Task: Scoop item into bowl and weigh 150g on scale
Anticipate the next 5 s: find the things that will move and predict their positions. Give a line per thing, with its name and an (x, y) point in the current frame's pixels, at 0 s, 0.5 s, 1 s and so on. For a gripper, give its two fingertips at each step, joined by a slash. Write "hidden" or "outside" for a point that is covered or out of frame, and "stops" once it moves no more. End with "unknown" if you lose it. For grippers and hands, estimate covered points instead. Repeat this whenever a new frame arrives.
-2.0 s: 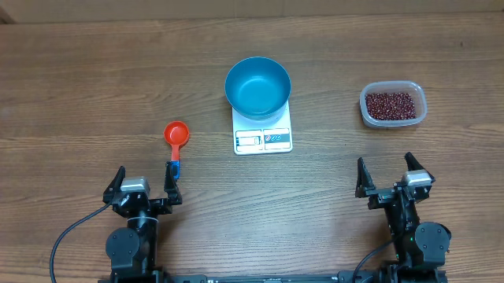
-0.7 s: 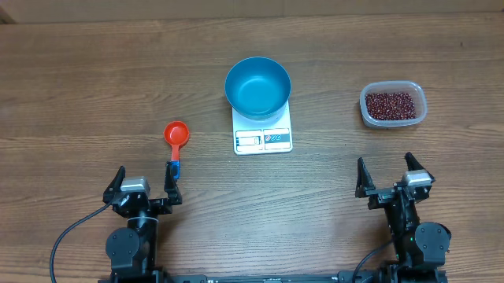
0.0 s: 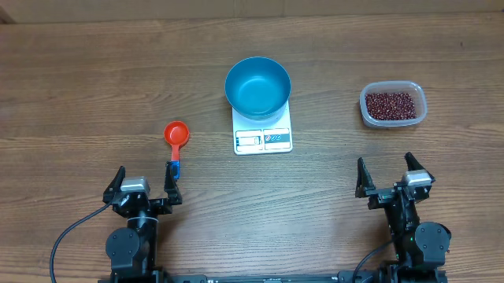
robot's left gripper: (125, 168)/(168, 164) (125, 168)/(168, 164) (125, 168)/(168, 164) (125, 168)/(168, 164) (125, 168)/(168, 164) (125, 168)/(168, 164) (124, 171)/(167, 168) (118, 172)/(164, 169) (120, 160)/(164, 157) (124, 154)/(167, 151) (125, 148)/(167, 145)

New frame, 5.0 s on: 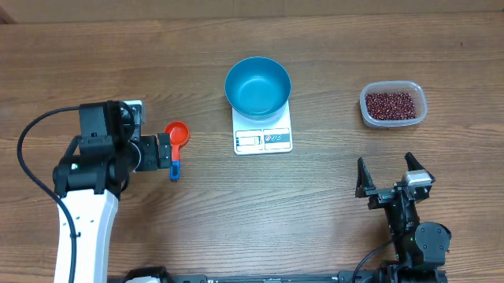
robot's left gripper: (125, 148)/(167, 145) (131, 143)/(171, 142) (131, 144)/(171, 143) (131, 144)/(171, 142) (132, 143)/(172, 142) (134, 140)/(173, 138) (136, 139)/(173, 136) (135, 142)/(171, 139) (135, 137)/(171, 134) (137, 137)/(173, 134) (140, 136)/(175, 133)

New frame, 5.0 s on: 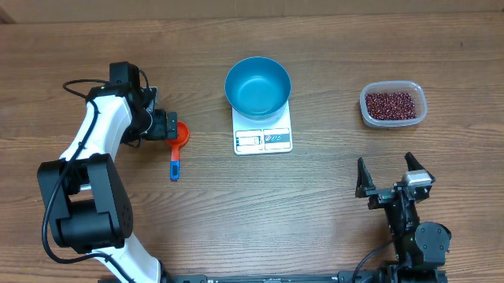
red scoop with blue handle tip: (176, 146) (176, 146) (176, 146) (176, 146) (175, 146) (172, 148) (170, 150) (168, 151) (166, 149) (161, 143) (159, 139)
robot's left gripper: (140, 136)/(175, 133) (141, 136)/(176, 133) (141, 135)/(175, 131) (144, 141)/(178, 138) (146, 143)/(177, 140) (156, 142)/(167, 141) (162, 141)/(162, 141) (162, 141)/(162, 141) (161, 142)/(162, 142) (154, 132)/(154, 132) (148, 127)/(148, 127)

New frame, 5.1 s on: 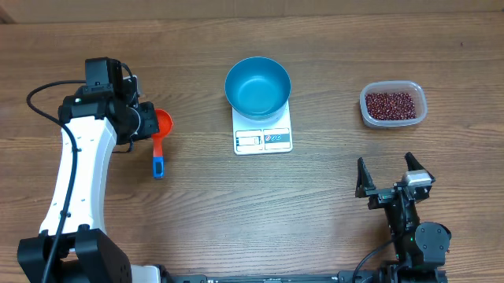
robot's left gripper: (149, 128)/(149, 128) (147, 125)/(147, 125) (146, 126)/(146, 126) (147, 131)/(147, 131) (147, 132)/(147, 132) (147, 132)/(147, 132) (147, 132)/(147, 132) (147, 133)/(147, 132) (147, 134)/(147, 134) stops

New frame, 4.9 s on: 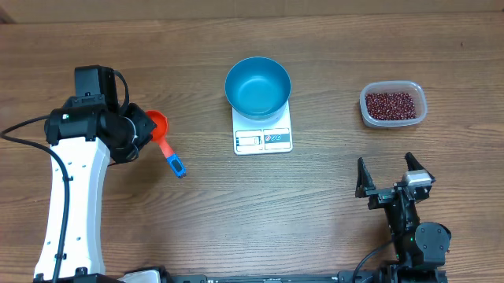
red scoop with blue handle tip: (161, 138) (161, 139) (162, 138) (167, 135) (181, 134) (201, 134) (239, 130) (268, 129) (287, 130) (298, 133) (298, 133)
robot's left gripper: (147, 136)/(147, 136) (146, 141)/(146, 140) (146, 141)/(146, 141) (150, 139)/(150, 139) (158, 139)/(158, 139) (185, 141)/(185, 141) (223, 139)/(223, 139) (253, 137)/(253, 137) (274, 137)/(274, 137) (279, 138)/(279, 138) (277, 153)/(282, 123)
robot's right gripper: (362, 160)/(405, 154) (362, 160)/(405, 154) (361, 160)/(404, 154) (363, 159)/(397, 159) (367, 152)/(402, 153) (330, 127)/(348, 124) (321, 124)/(328, 136) (305, 130)/(314, 139) (301, 131)/(310, 139) (305, 133)/(308, 136) (307, 134)/(307, 134)

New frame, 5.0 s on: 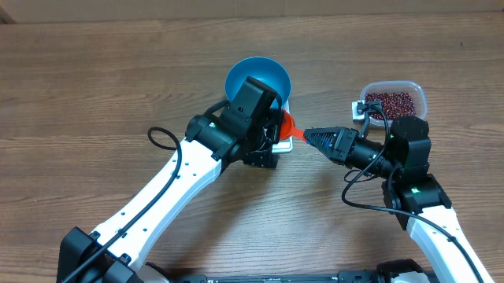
red scoop with blue handle tip: (298, 133) (302, 135) (318, 143) (344, 116) (354, 109) stops
robot's left gripper: (277, 153)/(282, 123) (263, 151)/(280, 113) (246, 148)/(282, 134) (225, 139)/(264, 142) (236, 138)/(242, 139) (241, 134)/(241, 134) (245, 130)/(245, 130) (261, 140)/(261, 141) (267, 137)/(267, 137) (266, 132)/(266, 132) (266, 132)/(267, 132)
robot's right gripper: (307, 134)/(307, 134) (310, 137)/(310, 137) (323, 144)/(323, 144) (347, 118)/(347, 118) (357, 111)/(357, 111) stops

